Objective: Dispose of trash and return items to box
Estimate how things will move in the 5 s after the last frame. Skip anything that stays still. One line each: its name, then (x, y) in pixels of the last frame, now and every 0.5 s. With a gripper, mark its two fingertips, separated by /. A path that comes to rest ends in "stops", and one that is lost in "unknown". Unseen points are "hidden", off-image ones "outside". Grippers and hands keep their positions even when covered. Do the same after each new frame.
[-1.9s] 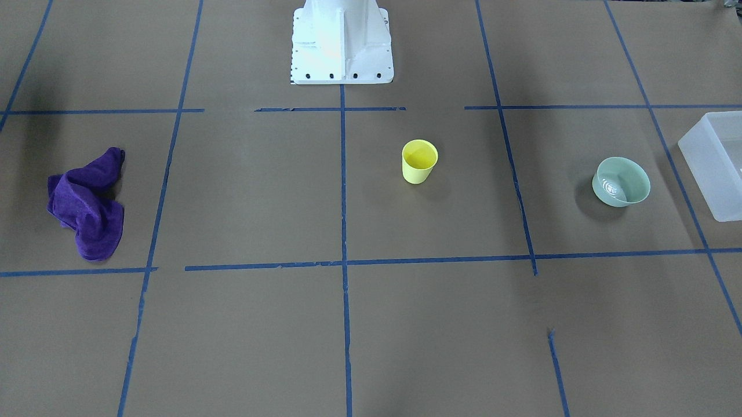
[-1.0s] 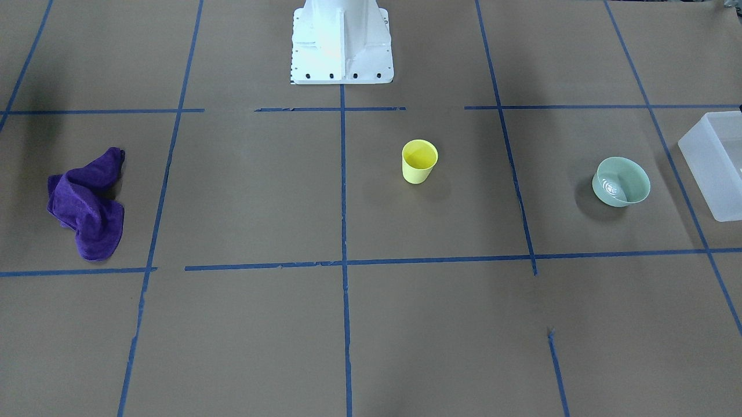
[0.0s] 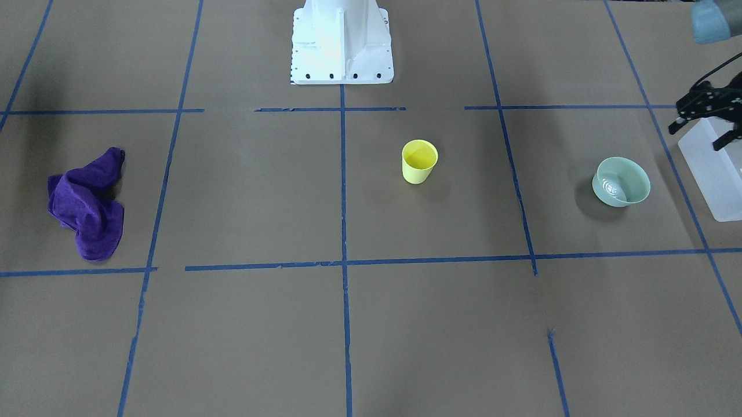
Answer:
yellow cup: (419, 161) (419, 161) (419, 161) (419, 161) (419, 161) (419, 161) (442, 158) (525, 147) (598, 138) hidden hidden
robot's left gripper: (711, 147)/(670, 132) (570, 144)/(537, 133) (489, 141)/(454, 139) (465, 145)/(427, 145) (455, 148)/(418, 148) (450, 158)/(418, 158) (431, 159)/(429, 159) (479, 155)/(478, 155) (633, 141)/(631, 140) outside outside

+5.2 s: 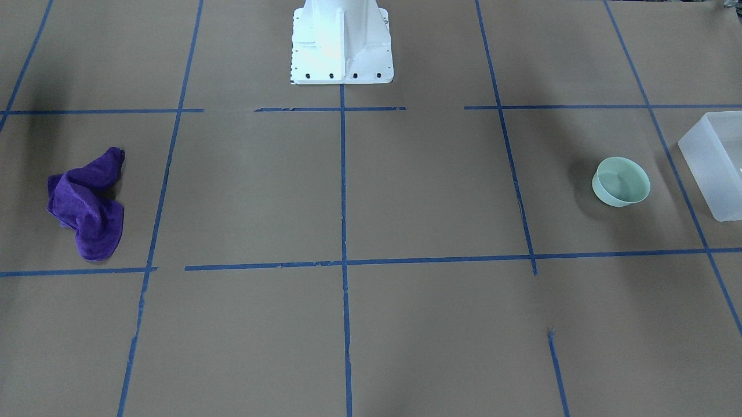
robot's left gripper: outside outside outside outside/(738, 145) outside/(740, 145) outside/(704, 147) (679, 168)/(645, 153) (655, 171)/(619, 160) (651, 173)/(615, 162) (661, 178)/(623, 169) (663, 178)/(626, 170)
robot's right gripper: outside outside (8, 140)/outside (25, 145)/outside (81, 168)/(40, 173) (98, 175)/(58, 178) (87, 176)/(75, 177) (45, 161)/(45, 161) outside outside outside

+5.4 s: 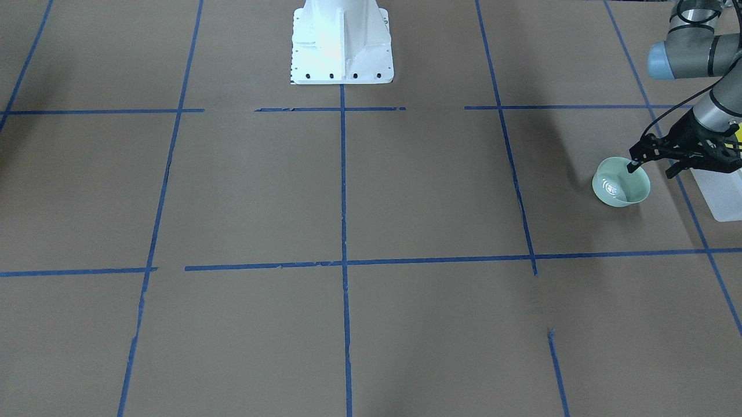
pale green bowl: (620, 182) (618, 182) (618, 180) (635, 165) (651, 149) hidden hidden hidden hidden hidden hidden
robot's left gripper: (666, 176)/(630, 170) (654, 180)/(620, 174) (633, 180)/(622, 178) (623, 175)/(621, 174) (643, 156)/(641, 155) outside outside outside outside outside outside

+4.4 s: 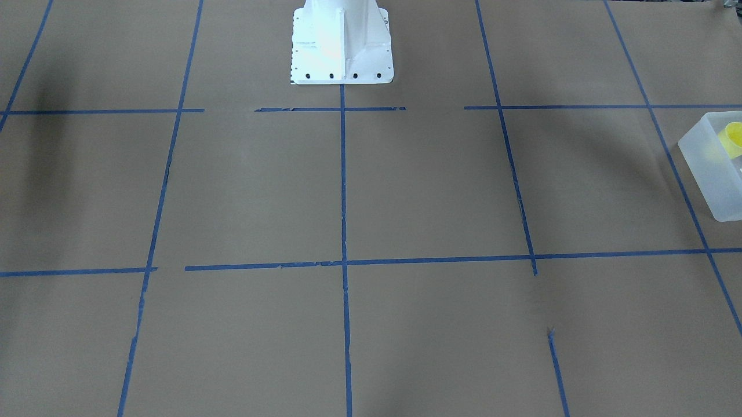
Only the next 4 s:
robot's left gripper: outside outside outside outside/(733, 142) outside/(720, 130) outside/(717, 132) outside/(713, 126) outside/(707, 109) outside/(712, 121)

